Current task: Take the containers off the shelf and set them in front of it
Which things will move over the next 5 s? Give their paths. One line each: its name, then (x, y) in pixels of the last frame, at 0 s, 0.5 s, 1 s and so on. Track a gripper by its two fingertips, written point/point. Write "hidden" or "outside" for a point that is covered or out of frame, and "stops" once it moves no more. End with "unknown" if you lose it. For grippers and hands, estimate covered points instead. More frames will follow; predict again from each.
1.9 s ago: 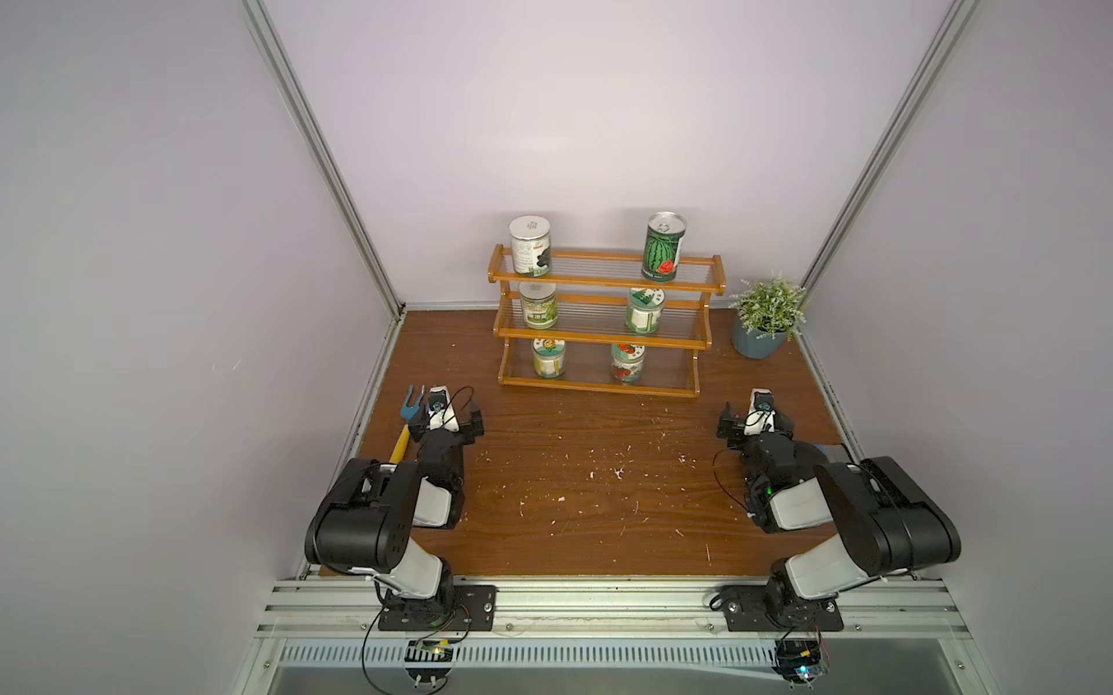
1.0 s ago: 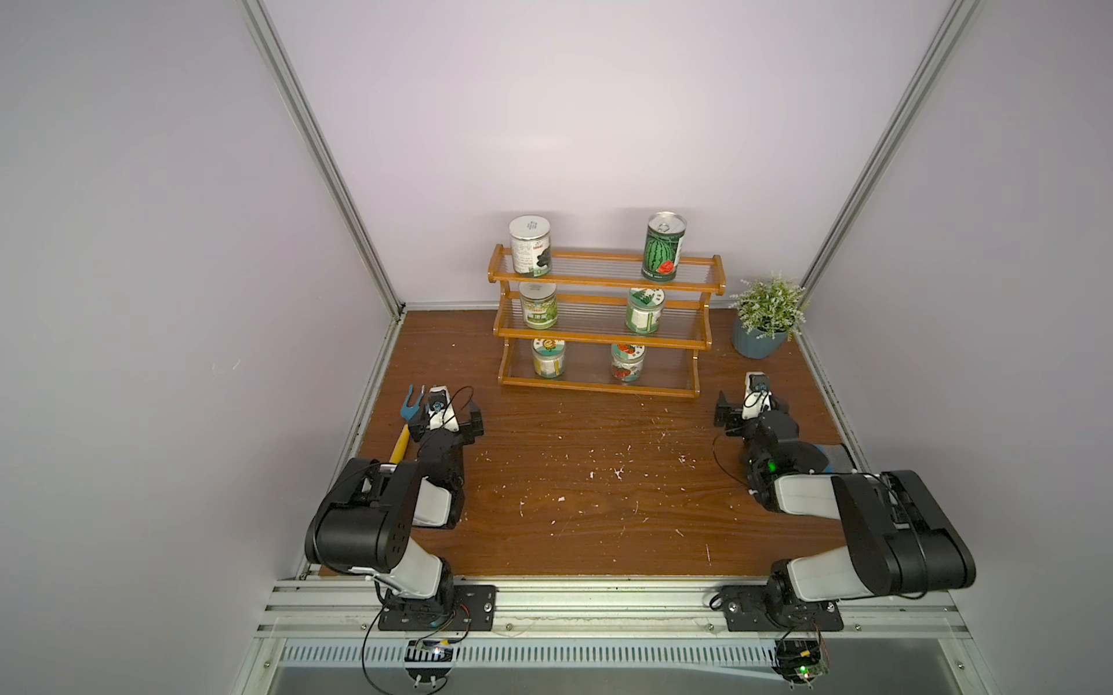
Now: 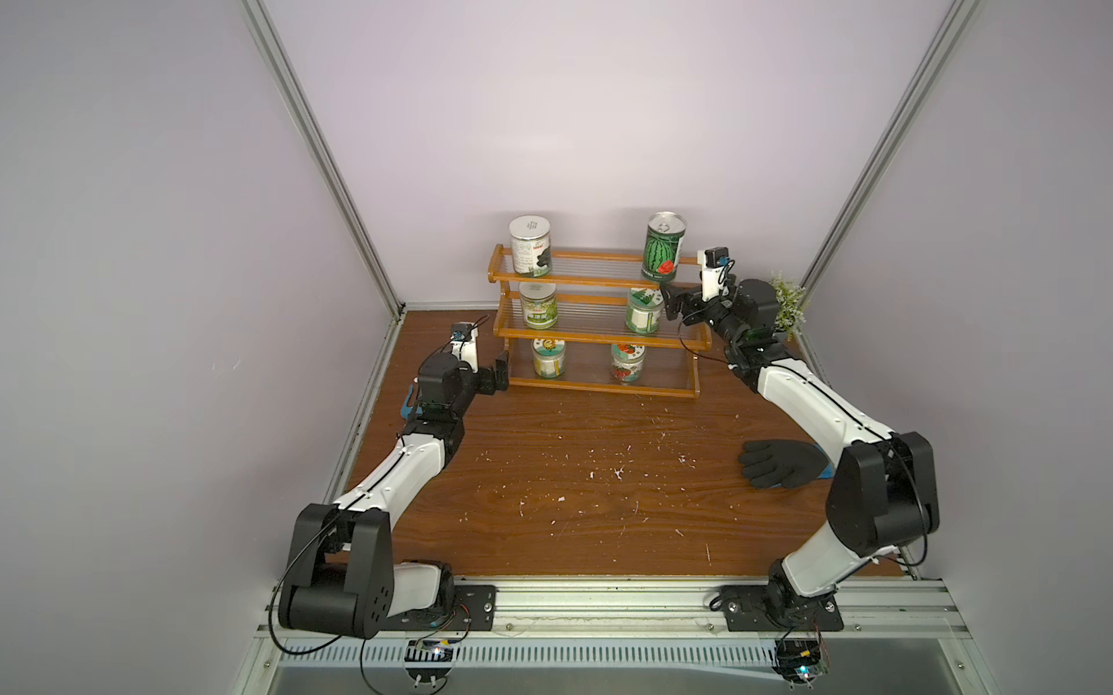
green watermelon can: (663, 247) (663, 247) (663, 247) (664, 248) (676, 250) (683, 314) (677, 400) (676, 421) stops
robot's right gripper: (663, 281)/(701, 271) (648, 261)/(687, 246) (642, 240)/(683, 227) (646, 236)/(674, 228) (652, 237)/(680, 229) (667, 292)/(694, 282) (654, 401)/(677, 387) (654, 417)/(678, 407) (661, 412)/(686, 405) (657, 406)/(686, 399) (654, 401)/(691, 391)

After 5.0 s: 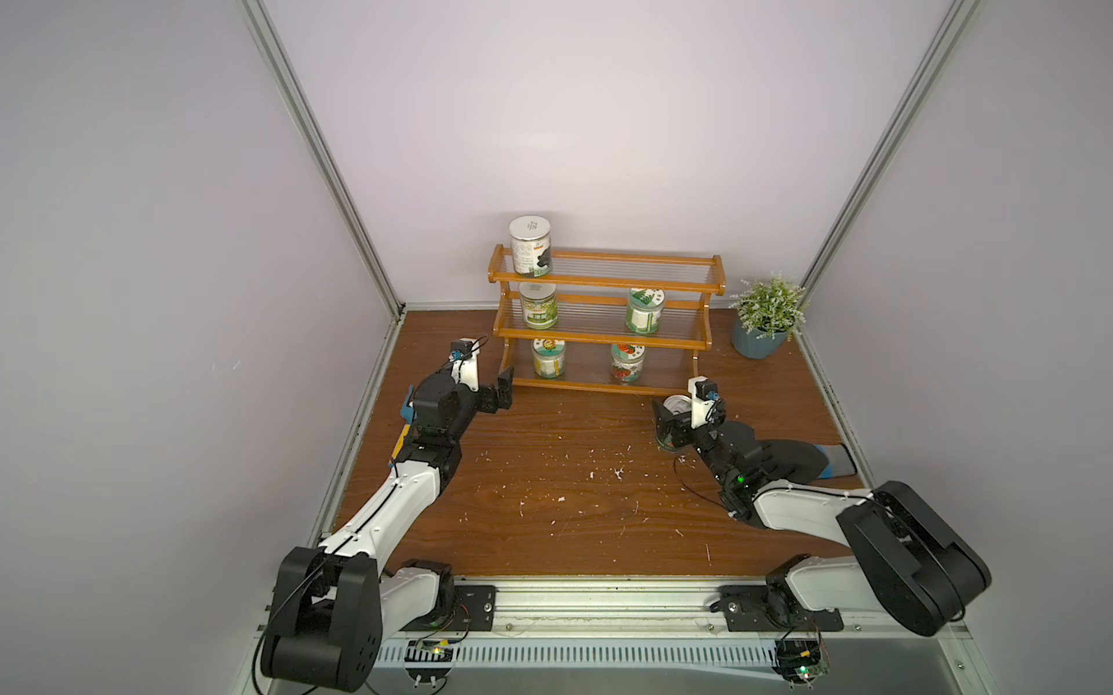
white can: (530, 247) (530, 247) (530, 247) (531, 247) (535, 246) (538, 243) (547, 289) (544, 367) (540, 404) (539, 416) (538, 418)
robot's left gripper: (472, 362)/(512, 367) (485, 286)/(526, 294) (501, 259)/(540, 271) (513, 235)/(552, 249) (525, 230)/(557, 242) (529, 230)/(561, 242) (537, 250)/(572, 270) (534, 351)/(567, 372) (529, 390)/(561, 405) (526, 399)/(558, 412) (527, 404)/(558, 416)

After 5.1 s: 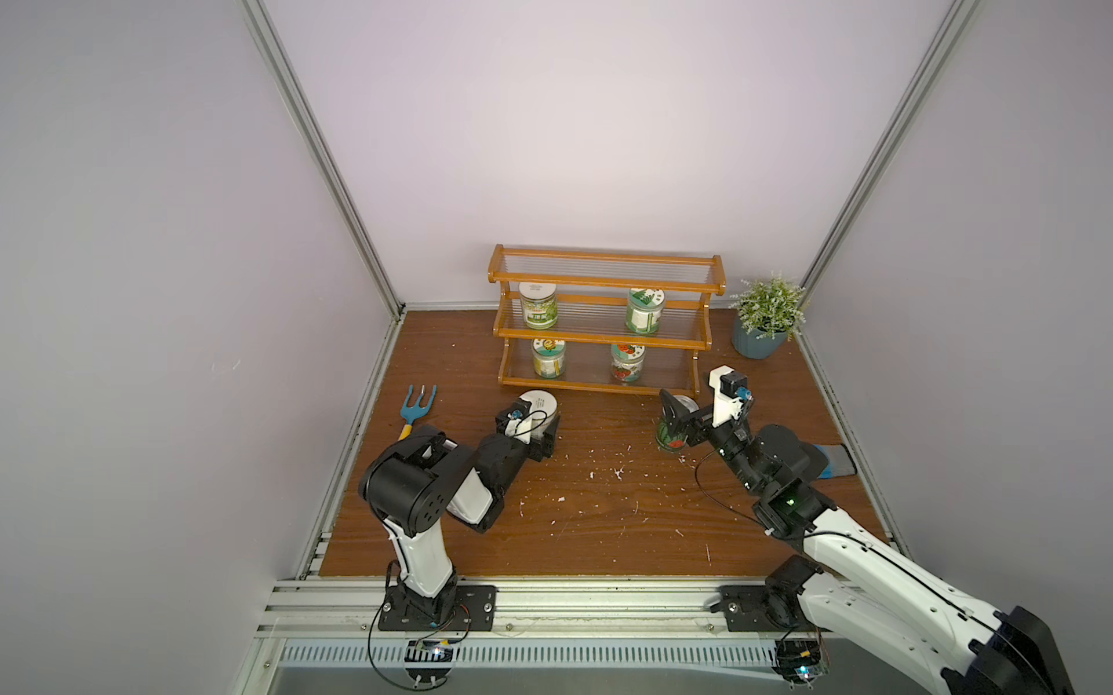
jar with green printed lid: (643, 309) (643, 309) (643, 309) (643, 309) (643, 309) (643, 309) (643, 309) (640, 309) (640, 311) (649, 314) (662, 376)
robot's left gripper: (527, 404)/(558, 416) (526, 406)/(557, 418) (524, 404)/(560, 417) (516, 387)/(555, 401) (521, 363)/(561, 377) (508, 366)/(548, 376) stops
robot's right gripper: (662, 390)/(702, 374) (659, 391)/(699, 375) (659, 390)/(699, 374) (644, 369)/(684, 354) (642, 336)/(682, 327) (634, 323)/(672, 314) (628, 314)/(665, 306) (624, 306)/(658, 299) (627, 308)/(656, 302) (631, 316)/(660, 308) (643, 377)/(673, 362)

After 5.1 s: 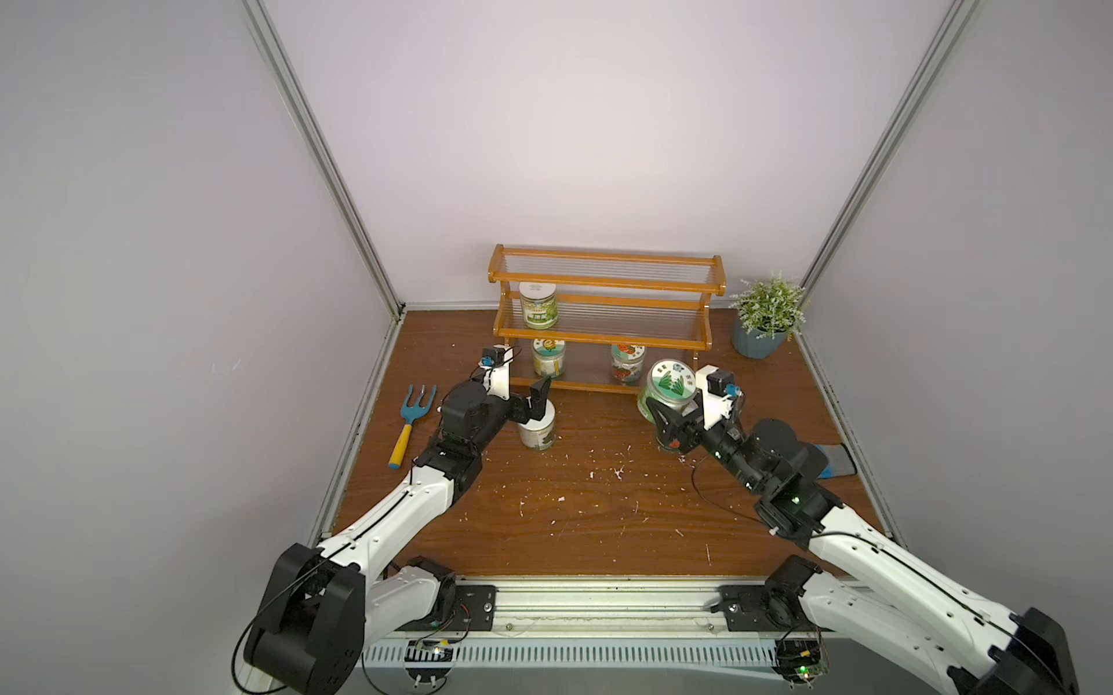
jar with green printed lid: (666, 393) (670, 449) (683, 466) stops
robot's left gripper: (511, 369)/(548, 377) (512, 370)/(550, 378) (513, 370)/(550, 378) (513, 370)/(550, 378) (513, 370)/(550, 378) (517, 339)/(556, 345) (523, 316)/(562, 322) (524, 303)/(562, 308) (523, 291)/(561, 295) (526, 292)/(556, 294) (522, 295)/(553, 299)
robot's right gripper: (650, 395)/(679, 379) (653, 454)/(681, 440) (667, 469)/(697, 461) (666, 466)/(701, 460) (666, 464)/(705, 458) (662, 445)/(702, 438) (649, 417)/(693, 404) (645, 413)/(690, 399) stops

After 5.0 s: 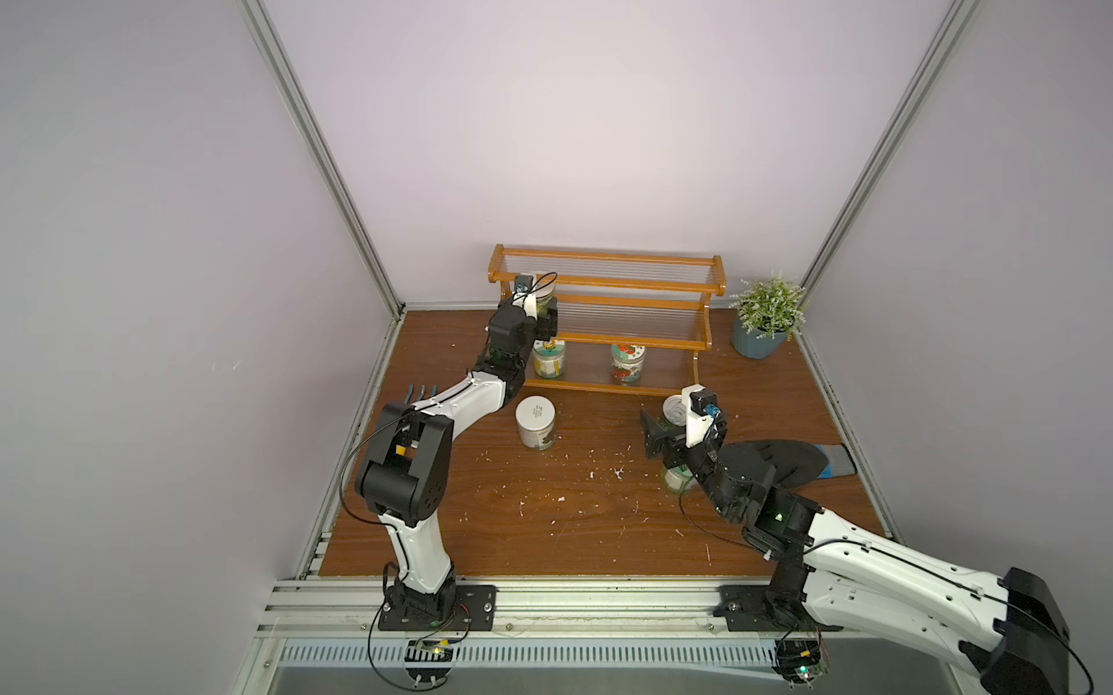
green jar with white lid: (536, 304) (539, 313) (546, 334) (558, 393) (557, 448) (535, 465) stops
robot's left gripper: (522, 295)/(553, 299) (524, 306)/(555, 311) (531, 326)/(564, 334) (549, 384)/(581, 401) (541, 437)/(572, 452) (519, 459)/(550, 470) (518, 457)/(550, 467) (512, 455)/(552, 465) (507, 431)/(550, 441) (499, 396)/(543, 401) (496, 382)/(537, 385)
robot's right gripper: (641, 411)/(685, 397) (642, 410)/(687, 396) (641, 412)/(685, 397) (643, 412)/(686, 397) (646, 410)/(690, 395) (647, 409)/(692, 394) (651, 408)/(695, 393) (641, 404)/(685, 391) (627, 361)/(668, 355) (614, 365)/(654, 362) (611, 373)/(649, 370)

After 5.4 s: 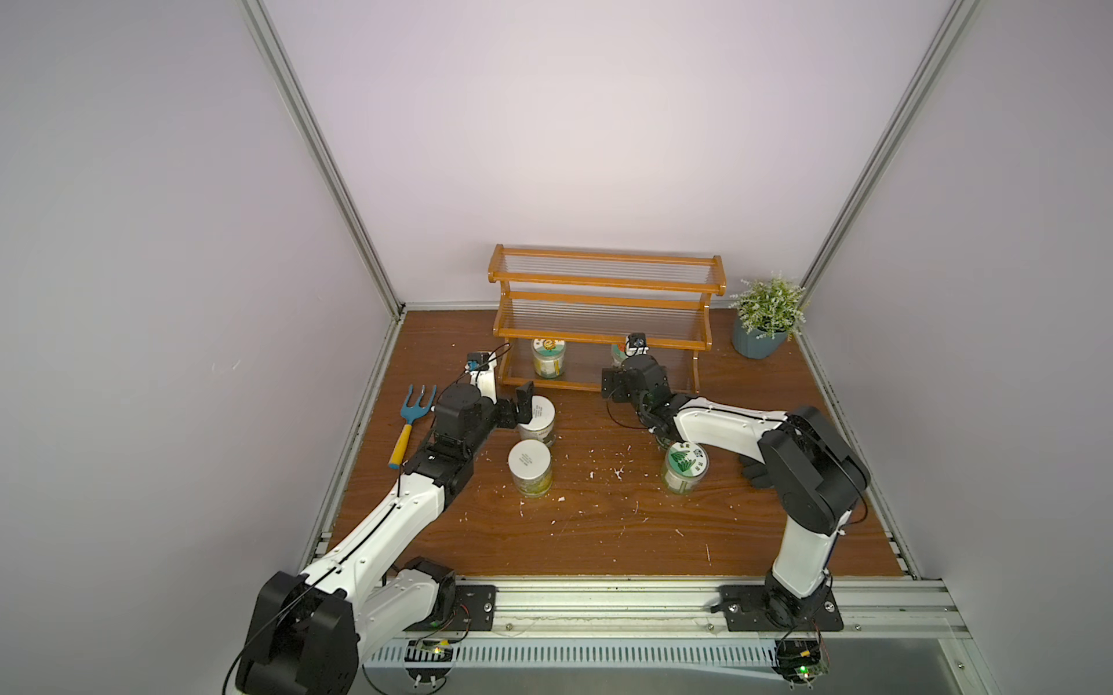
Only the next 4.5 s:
robot's right gripper: (606, 370)/(644, 368) (604, 361)/(642, 360) (611, 358)/(648, 359) (613, 350)/(644, 351) (616, 350)/(642, 351) (621, 354)/(636, 353) (612, 360)/(649, 358) (608, 357)/(645, 356) (610, 349)/(647, 349) (613, 341)/(648, 342)

